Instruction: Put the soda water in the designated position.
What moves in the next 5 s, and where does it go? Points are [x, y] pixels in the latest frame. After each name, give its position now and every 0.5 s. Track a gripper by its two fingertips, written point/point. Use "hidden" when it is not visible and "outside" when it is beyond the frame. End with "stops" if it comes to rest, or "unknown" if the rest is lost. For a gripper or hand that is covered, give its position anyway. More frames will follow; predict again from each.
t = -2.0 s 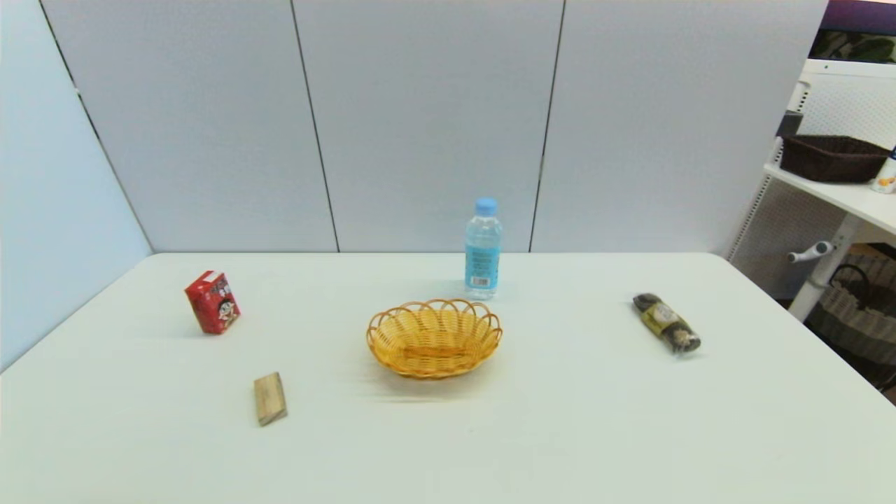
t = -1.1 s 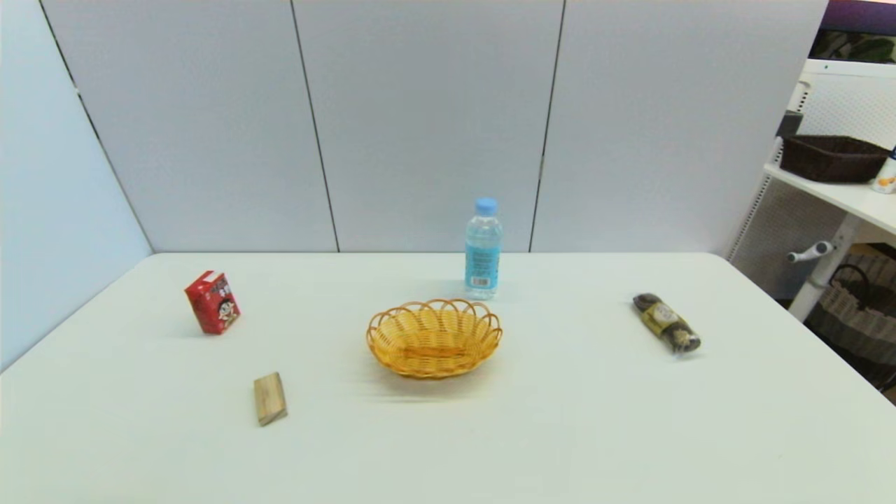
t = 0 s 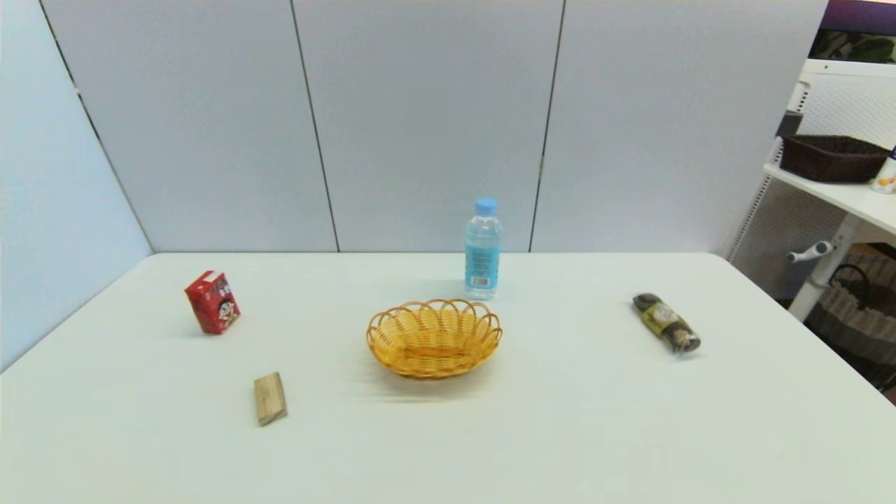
robot's left gripper: outside outside [374, 82]/[418, 85] [431, 150]/[454, 168] [457, 190]/[476, 215] [467, 200]/[486, 226] [466, 221]/[487, 245] [476, 225]/[499, 244] [484, 230]/[507, 250] [490, 234]/[514, 255] [495, 238]/[522, 260]

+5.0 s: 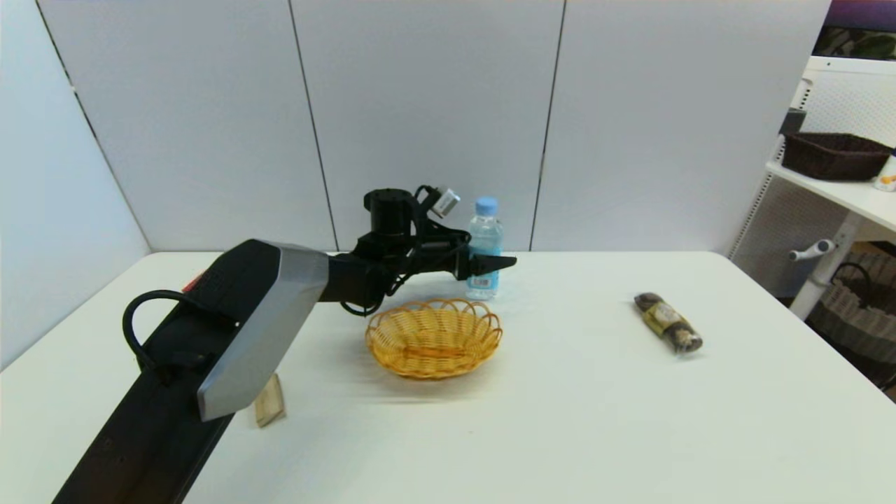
clear water bottle with blue cap and label: [484, 249] [487, 251] [489, 253] [471, 209] [338, 108] [277, 140] [282, 202] [296, 255] [304, 298] [321, 313] [328, 318]
robot's left gripper: [495, 238]/[522, 260] [497, 237]/[521, 256] [504, 242]/[517, 252] [489, 201]/[504, 210] [357, 89]/[374, 94] [283, 113]/[297, 119] [300, 177]/[311, 189] [314, 230]/[324, 246] [323, 271]/[331, 291] [341, 285]/[348, 306] [346, 289]/[354, 310]

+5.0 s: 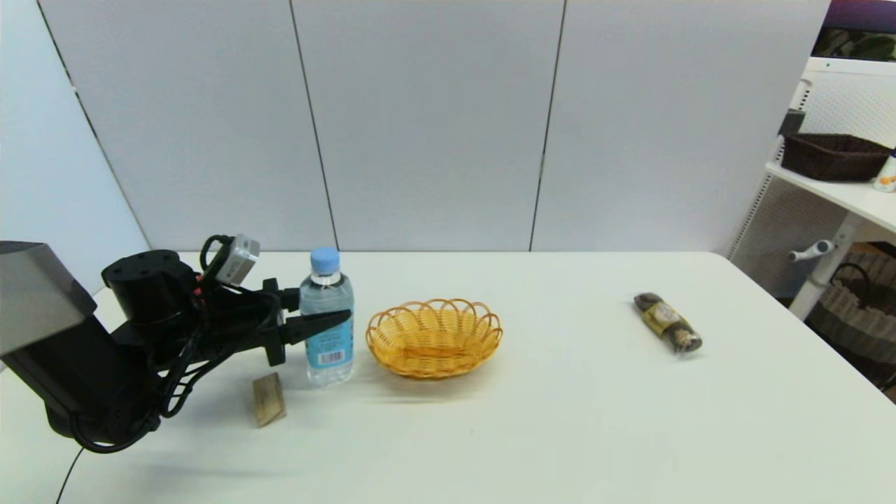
robot's left gripper: [346, 289]/[354, 310] [348, 281]/[356, 301] [347, 281]/[360, 310] [336, 255]/[352, 289] [252, 146]/[276, 157] outside/[117, 145] outside/[63, 411] outside outside outside outside

